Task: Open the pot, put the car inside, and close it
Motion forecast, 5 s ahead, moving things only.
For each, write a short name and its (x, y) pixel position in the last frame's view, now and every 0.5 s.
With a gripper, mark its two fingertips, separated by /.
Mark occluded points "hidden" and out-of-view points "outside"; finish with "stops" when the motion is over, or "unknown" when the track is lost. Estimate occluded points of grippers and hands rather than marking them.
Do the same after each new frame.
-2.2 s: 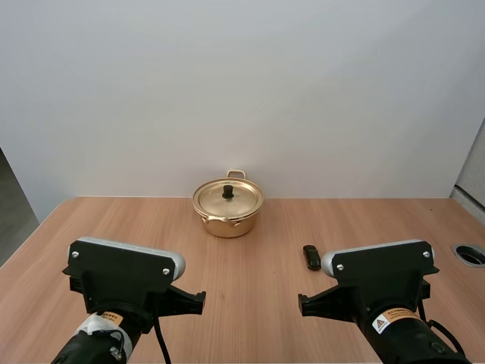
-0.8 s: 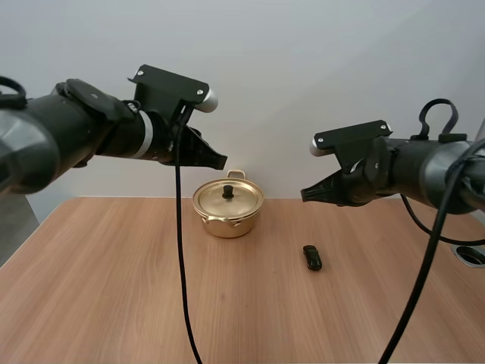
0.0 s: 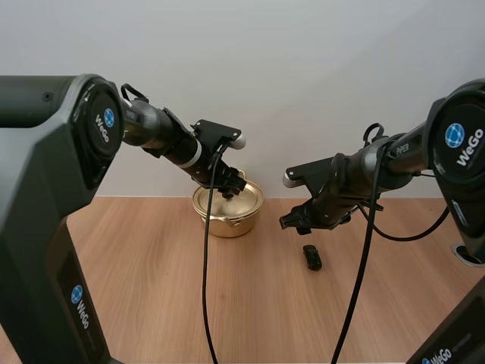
gold pot lid with black knob: (228, 198) (227, 199) (227, 199) (220, 181) (207, 150) (194, 118) (178, 69) (173, 71) (189, 108) (217, 159) (221, 176)
small black toy car: (312, 257) (312, 257) (312, 257) (309, 240) (303, 211) (297, 182) (244, 198) (223, 214) (218, 218) (218, 218) hidden
robot's left gripper: (224, 184)/(243, 193) (224, 186)/(242, 194) (225, 181)/(243, 189) (225, 184)/(241, 192) (231, 188)/(239, 191) (198, 114)/(208, 115) (168, 52)/(181, 50) (168, 54)/(181, 52) (190, 94)/(202, 95) (219, 161)/(230, 165) (221, 181)/(230, 185)
robot's right gripper: (300, 228)/(328, 221) (300, 231)/(328, 225) (299, 254)/(325, 248) (305, 260)/(319, 257) (304, 228)/(319, 224) (289, 181)/(303, 179) (219, 207)/(231, 202) (221, 205)/(236, 200) (302, 169)/(302, 169) (317, 176)/(317, 176) (314, 180)/(314, 180)

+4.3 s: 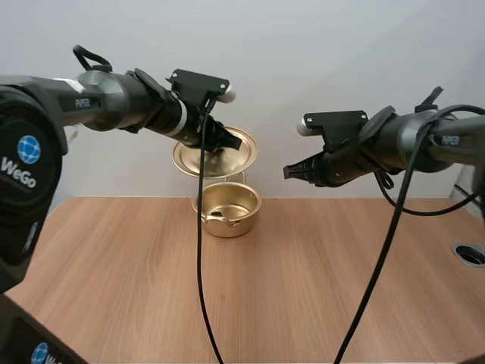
gold pot lid with black knob: (215, 152) (219, 169) (223, 186) (224, 196) stops
robot's left gripper: (218, 141)/(228, 145) (220, 176)/(229, 180) (227, 184)/(236, 187) (222, 180)/(238, 187) (208, 139)/(208, 139) (217, 148)/(217, 148) (165, 178)/(165, 178) (144, 227)/(144, 227) (165, 236)/(165, 236) (196, 264)/(196, 264) (178, 259)/(178, 259)
robot's right gripper: (316, 177)/(316, 177) (315, 178)/(315, 178) (314, 180)/(314, 180) (314, 179)/(314, 179) (312, 168)/(312, 168) (347, 156)/(347, 156) (335, 213)/(335, 213) (339, 231)/(339, 231) (343, 249)/(343, 249) (348, 247)/(348, 247) (357, 243)/(357, 243)

